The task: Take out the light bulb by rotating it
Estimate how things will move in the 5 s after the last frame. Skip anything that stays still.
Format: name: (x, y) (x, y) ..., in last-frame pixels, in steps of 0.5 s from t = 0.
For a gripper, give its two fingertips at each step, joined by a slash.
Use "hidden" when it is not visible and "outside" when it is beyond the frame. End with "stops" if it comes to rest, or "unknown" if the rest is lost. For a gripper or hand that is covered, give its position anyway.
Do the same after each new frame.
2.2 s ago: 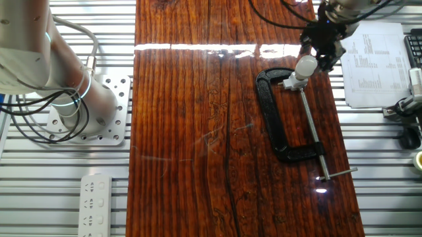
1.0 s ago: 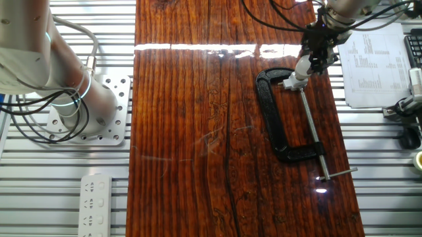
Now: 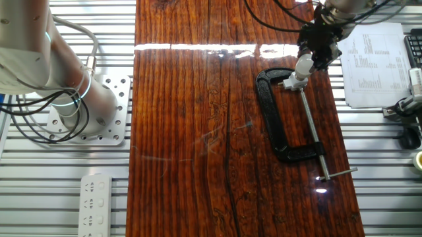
white light bulb: (305, 67) (305, 65) (305, 62) (306, 55) (308, 52) (313, 47) (313, 48) (316, 44) (318, 45) (318, 48) (318, 51)
gripper: (302, 58)/(311, 70) (301, 57)/(312, 67) (302, 53)/(312, 64) (303, 47)/(313, 59) (306, 43)/(315, 55) (310, 38)/(319, 50) (309, 40)/(318, 53) (312, 36)/(321, 49) (316, 38)/(324, 50) (314, 42)/(323, 54) (314, 42)/(323, 54)

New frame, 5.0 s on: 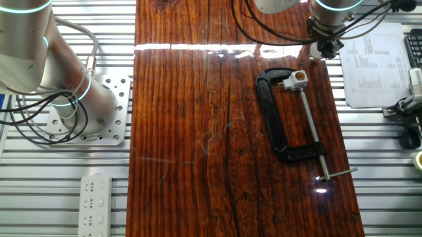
white light bulb: (318, 51) (316, 52) (313, 53) (305, 59) (311, 62) (314, 56) stops
gripper: (314, 42)/(323, 54) (314, 44)/(322, 55) (313, 44)/(322, 56) (311, 40)/(326, 59) (311, 39)/(326, 60) (313, 40)/(325, 57) (317, 42)/(323, 53) (323, 60)/(323, 62) stops

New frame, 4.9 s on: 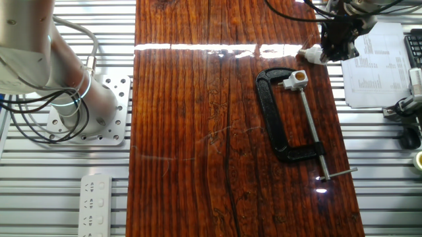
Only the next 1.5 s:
gripper: (324, 61)/(324, 62) (324, 62)/(324, 62) (306, 84)/(306, 84) (308, 86)/(308, 86)

